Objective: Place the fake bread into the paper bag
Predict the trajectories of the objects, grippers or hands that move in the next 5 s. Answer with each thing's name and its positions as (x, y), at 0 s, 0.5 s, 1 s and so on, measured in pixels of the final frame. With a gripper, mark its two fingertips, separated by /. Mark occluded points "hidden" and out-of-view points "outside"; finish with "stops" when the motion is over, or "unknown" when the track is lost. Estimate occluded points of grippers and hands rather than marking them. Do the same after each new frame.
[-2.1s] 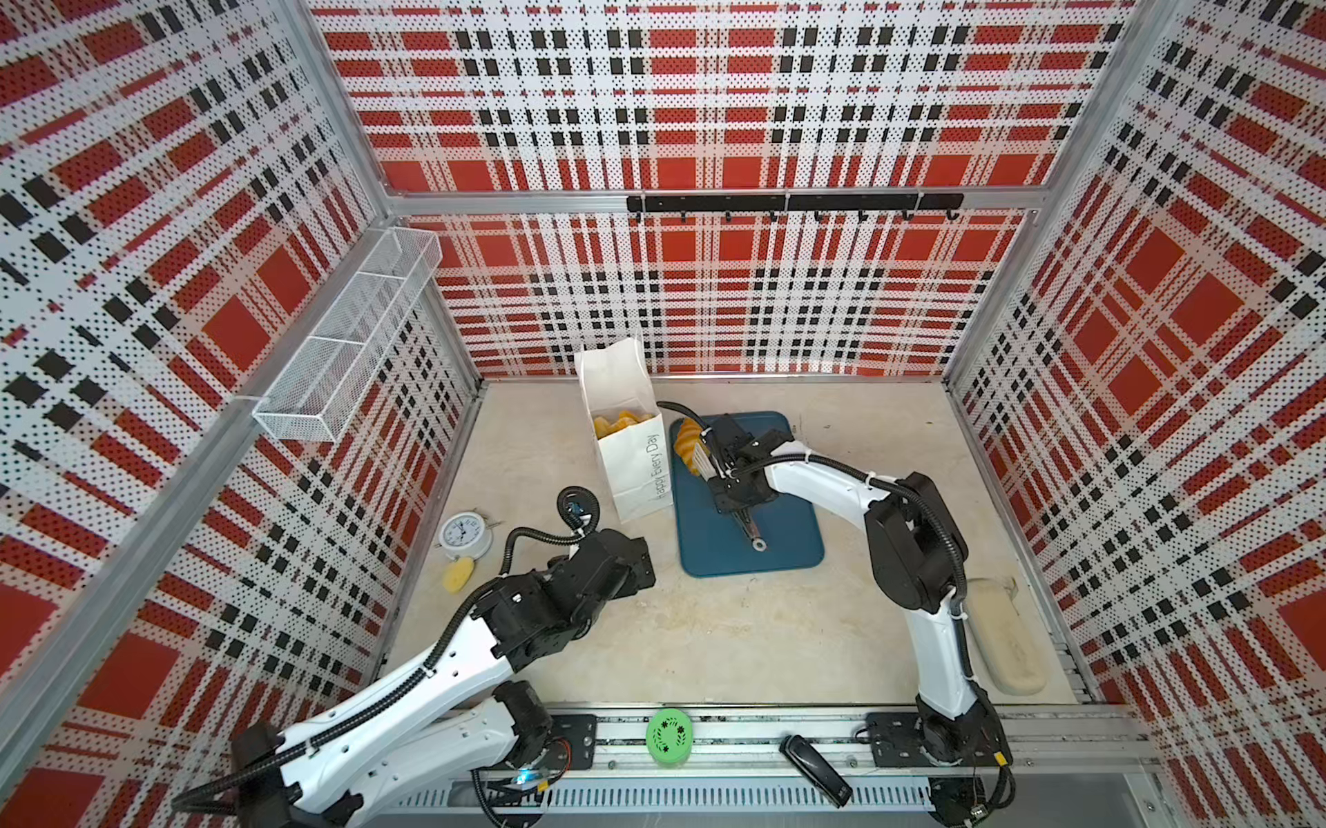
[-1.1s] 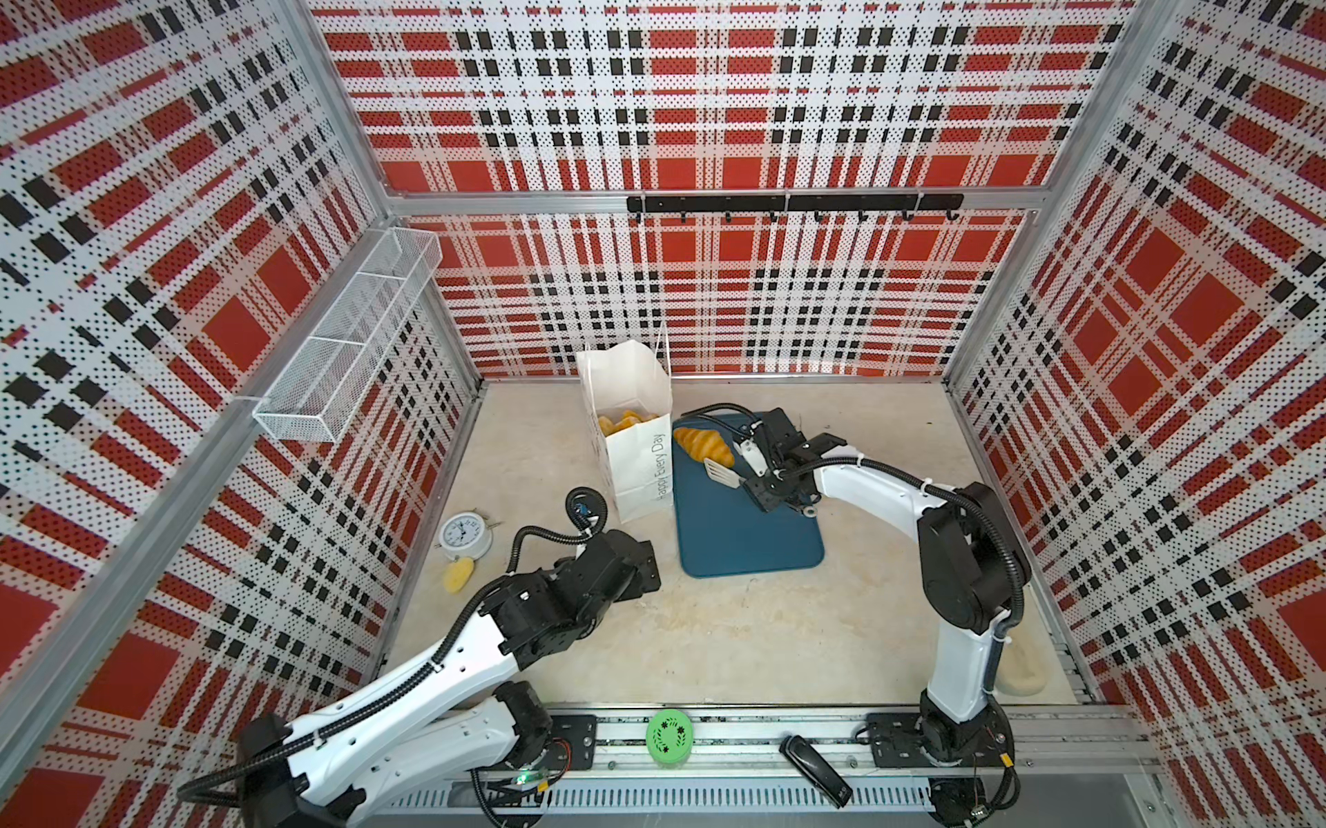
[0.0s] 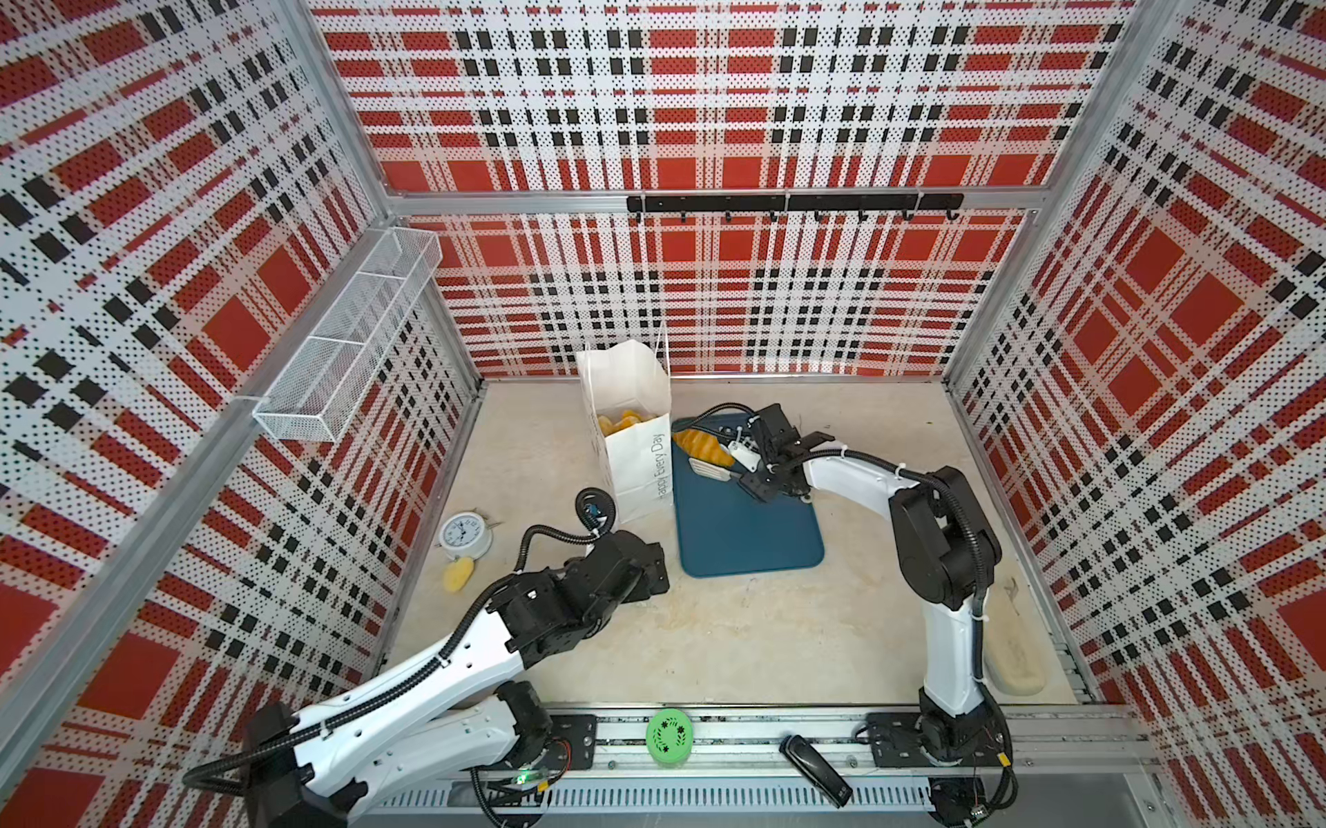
fake croissant bread: (702, 447) (702, 447) (702, 451) (713, 463) (722, 468) (726, 470) (727, 458) (727, 449) (723, 408) (713, 354) (698, 319)
metal tongs with white tips: (750, 472) (750, 470) (756, 478) (765, 489) (774, 494) (780, 500) (784, 493) (784, 489) (779, 455) (779, 414) (765, 387)
robot's left gripper: (607, 563)/(661, 554) (609, 562)/(664, 553) (613, 555)/(668, 547) (615, 543)/(671, 538) (619, 533)/(676, 532) (613, 520)/(672, 521) (614, 508)/(673, 513) (610, 486)/(670, 490) (608, 465)/(668, 469) (599, 447)/(660, 450) (585, 444)/(647, 445)
robot's right gripper: (748, 486)/(764, 464) (749, 483)/(762, 466) (757, 492)/(767, 480) (768, 501)/(779, 490) (775, 508)/(785, 498) (779, 516)/(790, 508) (780, 509)/(791, 501) (780, 504)/(792, 498) (774, 468)/(787, 462) (769, 426)/(782, 419) (754, 399)/(767, 393)

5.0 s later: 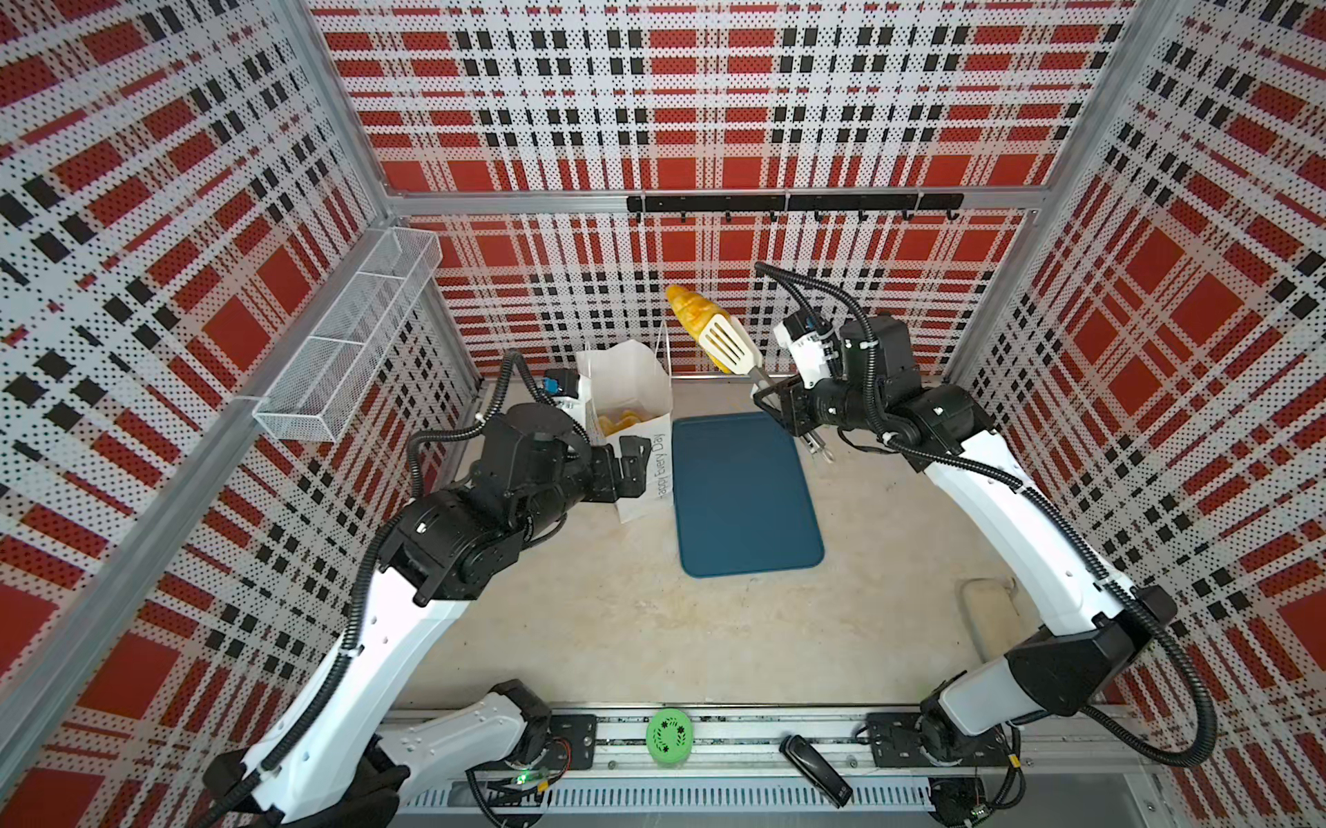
fake croissant bread: (698, 319) (652, 323) (631, 334) (628, 348) (628, 354) (628, 366) (621, 406) stops
metal tongs with white tips: (765, 387) (724, 387) (703, 396) (694, 402) (694, 406) (694, 406) (696, 402) (738, 390) (778, 417) (816, 455) (854, 493)
robot's left gripper: (585, 444)/(647, 445) (568, 452)/(631, 448) (553, 459)/(615, 452) (553, 466)/(615, 458) (553, 467)/(614, 459) (552, 469)/(614, 460) (552, 470)/(613, 461) (550, 473)/(612, 464) (543, 490)/(605, 481) (532, 517)/(593, 504) (531, 536)/(591, 521)
robot's right gripper: (754, 399)/(767, 393) (712, 400)/(724, 394) (690, 412)/(702, 407) (683, 415)/(695, 411) (681, 419)/(696, 414) (678, 419)/(700, 412) (680, 418)/(704, 409) (721, 397)/(748, 385) (807, 427)/(836, 419) (848, 491)/(875, 488) (846, 504)/(873, 504)

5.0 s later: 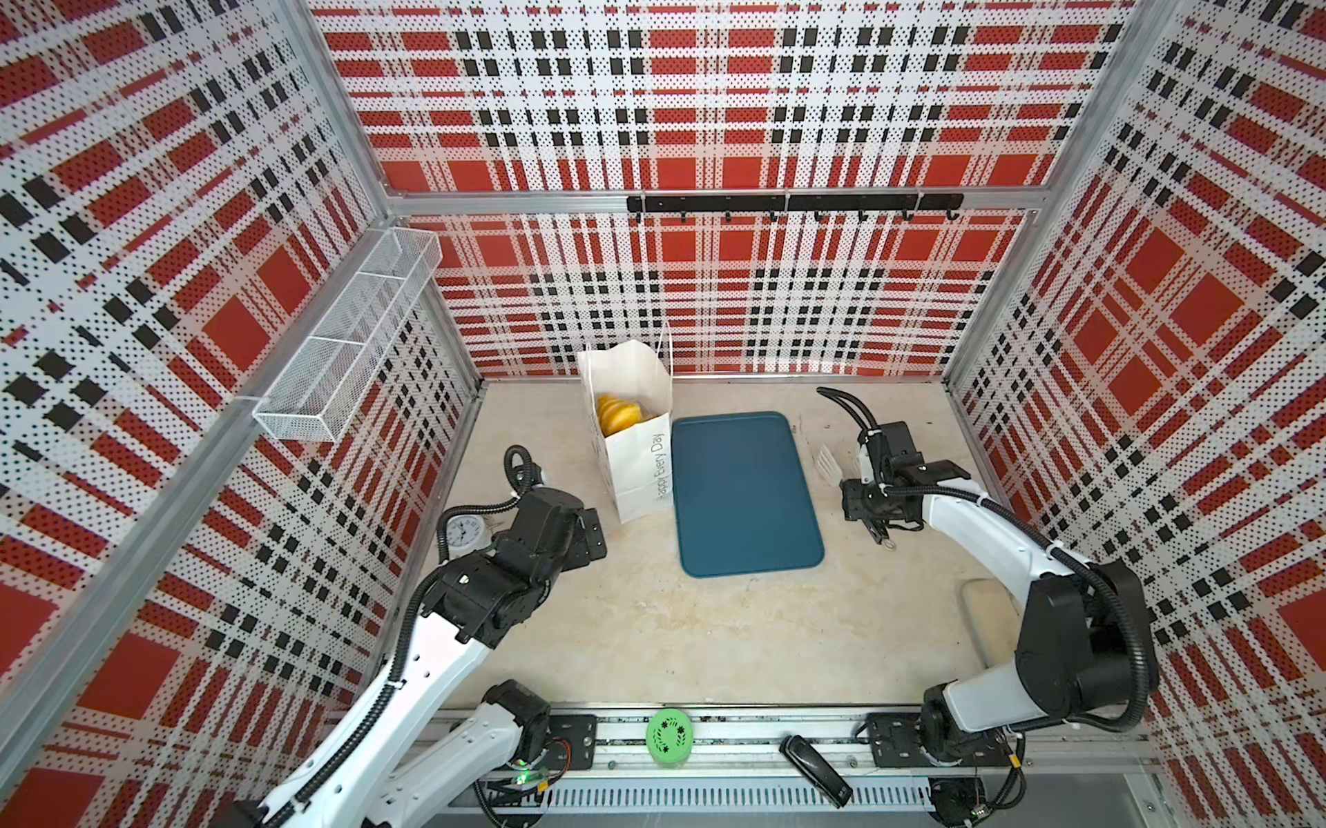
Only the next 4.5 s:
robot's left gripper: (531, 536)/(591, 521) (527, 548)/(584, 530) (527, 552)/(583, 531) (521, 561)/(572, 534) (525, 558)/(575, 531) (506, 548)/(557, 523) (500, 519)/(552, 499) (515, 506)/(566, 498) (523, 482)/(573, 477) (525, 481)/(575, 476)
robot's right gripper: (846, 504)/(873, 504) (847, 509)/(874, 511) (843, 509)/(870, 511) (837, 502)/(872, 505) (838, 493)/(882, 495) (850, 488)/(900, 485) (865, 490)/(915, 490) stops

